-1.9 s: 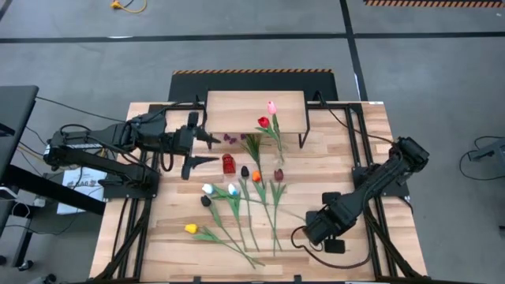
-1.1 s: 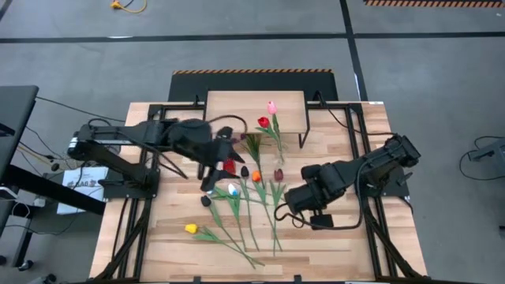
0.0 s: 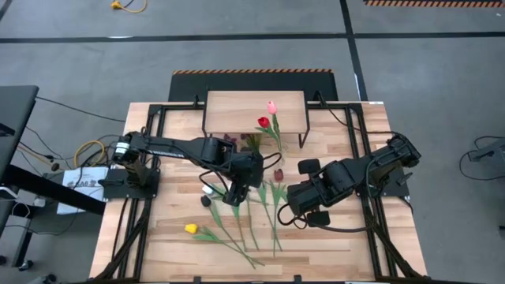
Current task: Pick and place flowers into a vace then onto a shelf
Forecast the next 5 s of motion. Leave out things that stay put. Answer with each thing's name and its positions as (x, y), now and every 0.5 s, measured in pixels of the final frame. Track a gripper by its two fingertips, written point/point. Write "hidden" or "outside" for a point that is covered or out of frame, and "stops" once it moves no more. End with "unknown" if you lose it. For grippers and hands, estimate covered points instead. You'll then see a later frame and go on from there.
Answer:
yellow-orange tulip: (283, 200) (282, 201) (282, 203) (281, 202) (274, 198) (265, 193) (255, 186) (249, 177) (250, 154) (254, 111) (256, 99)
robot's left gripper: (254, 180)/(250, 190) (253, 190)/(250, 196) (256, 186)/(252, 194) (253, 188)/(249, 195) (252, 184)/(252, 185) (246, 184)/(246, 184) (242, 181)/(242, 181) (219, 170)/(219, 170) (202, 141)/(202, 141) (203, 112)/(203, 112) (205, 106)/(205, 106)
robot's right gripper: (304, 196)/(304, 196) (311, 200)/(311, 200) (311, 205)/(311, 205) (311, 203)/(311, 203) (310, 204)/(310, 203) (311, 206)/(310, 200) (312, 206)/(310, 199) (312, 208)/(311, 200) (296, 216)/(298, 210) (234, 174)/(237, 168) (223, 128)/(226, 120)

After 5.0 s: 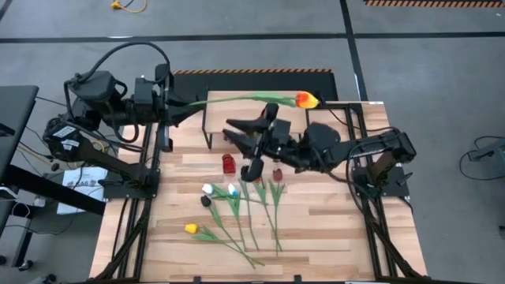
yellow-orange tulip: (256, 99) (269, 106) (273, 112) (286, 108) (295, 114) (297, 111) (294, 115) (290, 120) (292, 130) (294, 135) (295, 136)
pink tulip: hidden hidden hidden (276, 129) (276, 129) (276, 129) (276, 129) (276, 129) (277, 129) (277, 136) (280, 138)
robot's left gripper: (205, 106)/(205, 106) (221, 120)/(221, 120) (222, 126)/(222, 126) (204, 123)/(205, 126) (190, 116)/(191, 118) (178, 121)/(178, 124) (177, 128)/(177, 130) (183, 133)/(183, 135) stops
robot's right gripper: (223, 128)/(226, 120) (230, 113)/(233, 104) (232, 108)/(232, 108) (252, 114)/(252, 114) (281, 134)/(281, 134) (281, 126)/(281, 126) (280, 130)/(280, 130) (279, 135)/(279, 135) (279, 151)/(283, 145) (284, 162)/(288, 154) (284, 159)/(288, 151)

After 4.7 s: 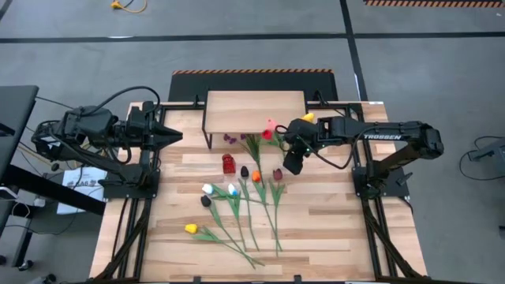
yellow-orange tulip: (295, 136) (295, 136) (294, 136) (298, 140) (304, 146) stops
dark purple tulip: (277, 205) (277, 205) (277, 205) (277, 205) (277, 205) (276, 206) (272, 206) (265, 202) (236, 189) (213, 165) (202, 151)
pink tulip: (278, 140) (281, 137) (284, 135) stops
robot's left gripper: (183, 135)/(183, 137) (183, 135)/(183, 137) (183, 135)/(183, 137) (183, 136)/(183, 138) (176, 148)/(176, 150) (160, 142)/(160, 145) (159, 146)/(159, 148) (159, 146)/(159, 148) (159, 151)/(158, 153) (180, 154)/(179, 158) (199, 159)/(194, 168)
robot's right gripper: (284, 160)/(288, 152) (286, 160)/(290, 151) (299, 163)/(304, 154) (308, 180)/(315, 173) (287, 202)/(295, 199) (269, 228)/(276, 228) (275, 226)/(277, 226) (268, 224)/(268, 224) (245, 214)/(245, 214) (231, 182)/(231, 182) (218, 159)/(218, 159)

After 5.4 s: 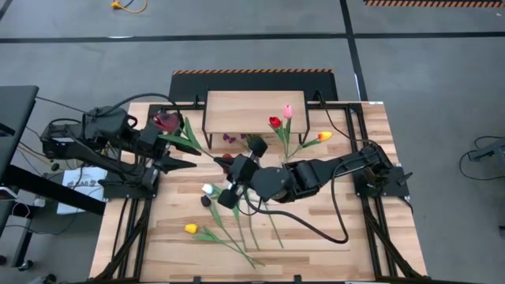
dark purple tulip: (196, 146) (234, 117) (260, 125) (267, 137) (238, 146) (215, 148) stops
robot's left gripper: (201, 155)/(197, 165) (203, 154)/(199, 163) (203, 152)/(200, 162) (206, 152)/(203, 162) (233, 155)/(230, 165) (232, 152)/(228, 162) (222, 146)/(219, 155) (221, 151)/(221, 151) stops
robot's right gripper: (215, 159)/(215, 159) (247, 140)/(247, 140) (269, 146)/(269, 146) (268, 153)/(268, 153) (246, 164)/(246, 164) (230, 160)/(230, 160) (231, 160)/(231, 160) (230, 159)/(231, 158) (223, 160)/(227, 151) (213, 151)/(216, 143) (212, 148)/(213, 147)

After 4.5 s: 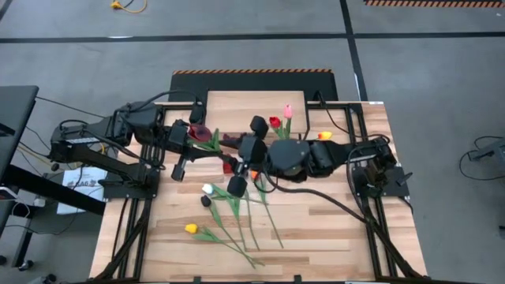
dark purple tulip: (213, 148) (213, 147) (214, 146) (259, 128) (305, 110) (322, 111) (311, 116) (302, 123) (312, 128) (304, 130) (300, 141)
robot's left gripper: (222, 154)/(222, 154) (222, 155)/(222, 155) (224, 146)/(222, 156) (221, 135)/(219, 148) (220, 124)/(220, 137) stops
robot's right gripper: (213, 151)/(216, 143) (212, 148)/(213, 147) (215, 148)/(215, 147) (276, 119)/(276, 119) (296, 112)/(296, 112) (315, 110)/(315, 110) (301, 115)/(301, 115) (295, 119)/(295, 119) (307, 125)/(307, 125) (300, 126)/(300, 126) (295, 130)/(297, 126)

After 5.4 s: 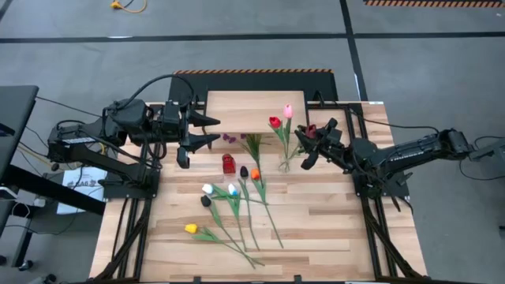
robot's left gripper: (220, 123)/(220, 135) (220, 123)/(220, 135) (220, 124)/(220, 136) (220, 124)/(220, 136) (209, 131)/(209, 143) (190, 163)/(188, 173) (193, 185)/(189, 194) (192, 188)/(187, 197) (201, 206)/(195, 214) (212, 226)/(207, 235) (217, 236)/(213, 244)
robot's right gripper: (294, 131)/(297, 127) (288, 137)/(294, 128) (290, 139)/(296, 127) (297, 131)/(303, 119) (302, 145)/(304, 131) (304, 152)/(305, 139) (300, 157)/(301, 143) (294, 166)/(295, 151) (295, 170)/(296, 155) (298, 179)/(299, 164) (294, 179)/(295, 164)

